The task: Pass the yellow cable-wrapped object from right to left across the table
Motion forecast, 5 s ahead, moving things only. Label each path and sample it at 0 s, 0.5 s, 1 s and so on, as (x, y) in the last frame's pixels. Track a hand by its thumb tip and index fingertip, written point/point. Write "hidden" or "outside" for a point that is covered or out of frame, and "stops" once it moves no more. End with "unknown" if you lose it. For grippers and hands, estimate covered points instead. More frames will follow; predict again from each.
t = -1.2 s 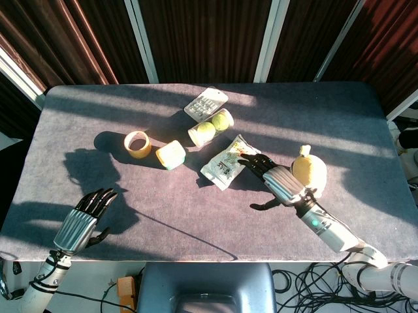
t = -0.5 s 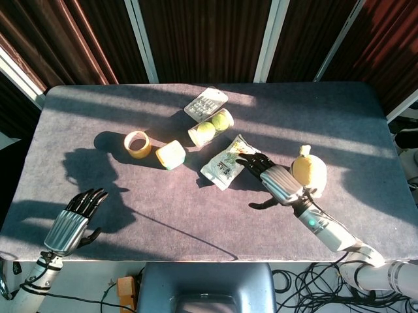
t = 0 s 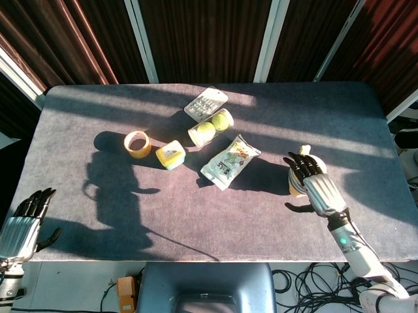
yellow plush toy with striped band: (308, 174) (308, 174) (304, 173) (301, 173) (272, 180) (219, 187) (195, 188) stops
left robot hand: (59, 229)/(56, 190) (52, 233)/(45, 194) (52, 235)/(46, 195) (52, 235)/(45, 195) (51, 235)/(44, 196) (49, 236)/(42, 197) (46, 236)/(38, 197) (46, 236)/(37, 197) (60, 238)/(56, 198) (95, 232)/(98, 192) (136, 213)/(142, 173)
right robot hand: (285, 204)/(283, 158) (304, 200)/(311, 155) (300, 192)/(309, 150) (292, 187)/(300, 152) (263, 188)/(268, 160) (209, 193)/(209, 167) (188, 198)/(184, 165) (202, 199)/(194, 155) (259, 200)/(259, 153) (328, 211)/(338, 166) (342, 228)/(354, 182)

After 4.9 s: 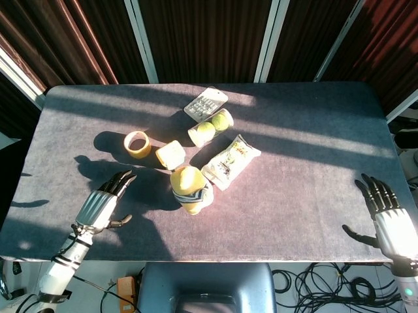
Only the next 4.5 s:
yellow plush toy with striped band: (192, 190) (192, 190) (194, 191) (202, 197) (203, 202) (188, 197) (146, 193) (118, 199) (106, 201) (102, 200)
left robot hand: (131, 216)/(137, 175) (157, 202)/(163, 164) (169, 206)/(176, 166) (191, 215)/(196, 177) (194, 218)/(197, 185) (179, 211)/(182, 183) (137, 205)/(139, 179) (108, 212)/(110, 186) (91, 215)/(87, 182) (62, 229)/(55, 192)
right robot hand: (343, 226)/(355, 181) (340, 233)/(348, 188) (339, 234)/(347, 188) (339, 233)/(347, 187) (338, 232)/(347, 187) (338, 231)/(346, 186) (335, 231)/(344, 185) (333, 230)/(340, 185) (332, 231)/(338, 186) (335, 233)/(342, 188)

